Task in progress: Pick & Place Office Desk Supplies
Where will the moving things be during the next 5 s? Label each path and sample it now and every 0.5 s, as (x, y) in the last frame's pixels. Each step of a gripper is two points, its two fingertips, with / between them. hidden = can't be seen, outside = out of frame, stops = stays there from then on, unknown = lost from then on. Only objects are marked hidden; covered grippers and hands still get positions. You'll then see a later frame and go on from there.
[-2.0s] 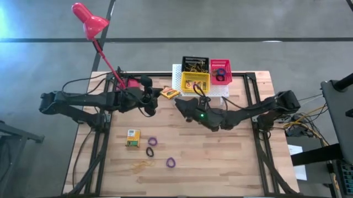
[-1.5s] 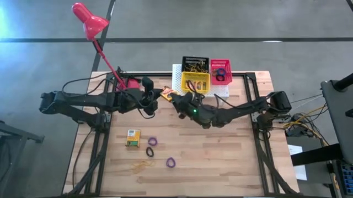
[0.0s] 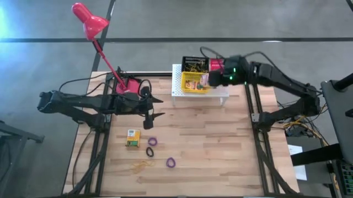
yellow crayon box: (206, 80) (197, 80) (193, 81) (193, 83) stops
purple hair tie: (152, 141) (152, 141) (152, 141) (152, 141) (152, 141) (152, 141) (152, 141) (152, 141) (151, 141) (156, 140) (171, 131)
robot's left gripper: (164, 102)/(165, 113) (163, 104)/(164, 114) (163, 104)/(164, 113) (163, 104)/(164, 113) (163, 104)/(164, 113) (162, 105)/(163, 114) (159, 106)/(161, 115) (149, 128)/(150, 135) (154, 135)/(152, 140) (157, 139)/(157, 140) (174, 128)/(174, 128)
robot's right gripper: (210, 80)/(210, 80) (198, 76)/(199, 76) (191, 80)/(192, 80) (191, 81)/(193, 81) (197, 82)/(202, 82) (205, 66)/(210, 65) (193, 103)/(197, 99) (200, 139)/(204, 135) (200, 139)/(204, 134) (198, 137)/(201, 132) (184, 140)/(187, 137)

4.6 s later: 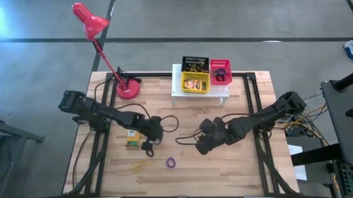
purple hair tie: (157, 140) (174, 128) (178, 128) (177, 133) (178, 136) (178, 136) (178, 136) hidden hidden hidden hidden
robot's left gripper: (160, 139)/(160, 139) (178, 125)/(178, 126) (181, 124)/(181, 124) (181, 123)/(181, 125) (176, 119)/(175, 127) (171, 110)/(171, 119) (156, 112)/(156, 119) (146, 112)/(147, 119) stops
robot's right gripper: (198, 137)/(202, 132) (182, 137)/(185, 134) (178, 127)/(181, 125) (183, 127)/(183, 127) (196, 123)/(196, 123) (215, 96)/(215, 96) (193, 127)/(194, 126) (176, 137)/(179, 132) (176, 138)/(178, 135) (177, 136)/(178, 136) (192, 120)/(192, 120)

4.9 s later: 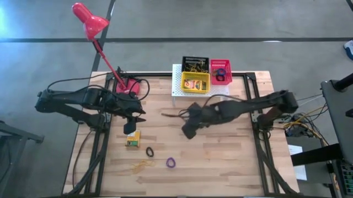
purple hair tie: hidden (213, 94) hidden hidden hidden (221, 73) stops
robot's left gripper: (146, 113)/(146, 120) (149, 112)/(149, 119) (157, 103)/(158, 110) (158, 102)/(160, 109) (158, 104)/(160, 110) (147, 104)/(148, 111) (142, 114)/(142, 120) (140, 123)/(141, 129) (140, 127)/(140, 133) stops
robot's right gripper: (187, 124)/(187, 124) (210, 96)/(211, 96) (223, 68)/(223, 68) (219, 70)/(222, 70) (219, 69)/(226, 67) (203, 122)/(208, 116) (179, 175)/(182, 167) (164, 165)/(165, 156) (171, 166)/(171, 158) (172, 167)/(172, 164) (172, 161)/(172, 161)

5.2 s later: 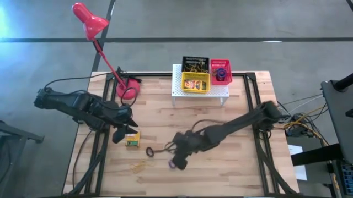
purple hair tie: (173, 163) (173, 163) (173, 163) (173, 163) (173, 163) (174, 163) (179, 161) (193, 116) hidden hidden (219, 70)
robot's left gripper: (138, 127)/(137, 133) (143, 122)/(142, 129) (147, 108)/(148, 115) (146, 114)/(147, 120) (143, 121)/(143, 127) (143, 121)/(142, 128) (143, 121)/(143, 127) (145, 115)/(146, 122) (146, 103)/(148, 109) stops
robot's right gripper: (175, 153)/(175, 153) (209, 107)/(209, 107) (225, 85)/(225, 85) (190, 138)/(189, 136) (172, 164)/(170, 157) (173, 167)/(171, 161) (179, 161)/(179, 160) (189, 120)/(189, 119) (223, 68)/(223, 68) (219, 68)/(222, 67) (219, 67)/(224, 64)

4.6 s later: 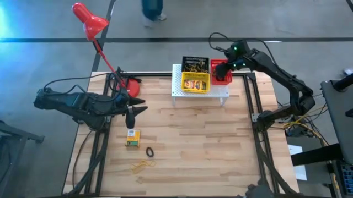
black hair tie: (149, 152) (149, 152) (149, 152) (149, 152) (149, 152) hidden hidden hidden hidden (173, 142) (182, 135)
robot's left gripper: (146, 101)/(148, 107) (144, 103)/(146, 108) (140, 118)/(141, 124) (146, 135)/(145, 141) (157, 148)/(153, 154) (156, 148)/(153, 153) (150, 148)/(147, 151) (150, 149)/(150, 149) (156, 152)/(156, 152) (178, 145)/(178, 145) (185, 137)/(185, 137)
robot's right gripper: (218, 68)/(222, 66) (219, 67)/(224, 64) (213, 99)/(216, 95) (211, 150)/(214, 146) (217, 167)/(220, 162) (219, 166)/(222, 161) (218, 165)/(222, 160) (218, 164)/(222, 160) (217, 163)/(220, 158) (201, 151)/(204, 145) (190, 146)/(194, 137)

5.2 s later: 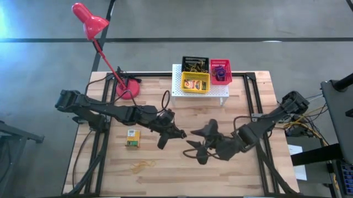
black hair tie: (183, 134) (183, 134) (185, 133) (191, 135) hidden hidden hidden hidden (220, 73) stops
yellow and green crayon box: (133, 138) (133, 138) (133, 138) (133, 138) (133, 138) (133, 138) (133, 138) (133, 138) (133, 138) (135, 143) (141, 151)
robot's left gripper: (185, 137)/(185, 137) (185, 137)/(185, 137) (185, 137)/(185, 138) (185, 136)/(182, 146) (166, 130)/(164, 139) (135, 126)/(138, 133) (126, 132)/(129, 137) (132, 145)/(132, 150) (130, 143)/(129, 148) (130, 151)/(130, 151) (135, 158)/(135, 158)
robot's right gripper: (188, 141)/(191, 133) (184, 137)/(186, 132) (184, 135)/(184, 134) (193, 136)/(193, 136) (209, 91)/(210, 91) (216, 76)/(218, 76) (216, 77)/(221, 75) (215, 114)/(218, 110) (213, 119)/(216, 116) (199, 132)/(200, 127) (171, 152)/(170, 143)

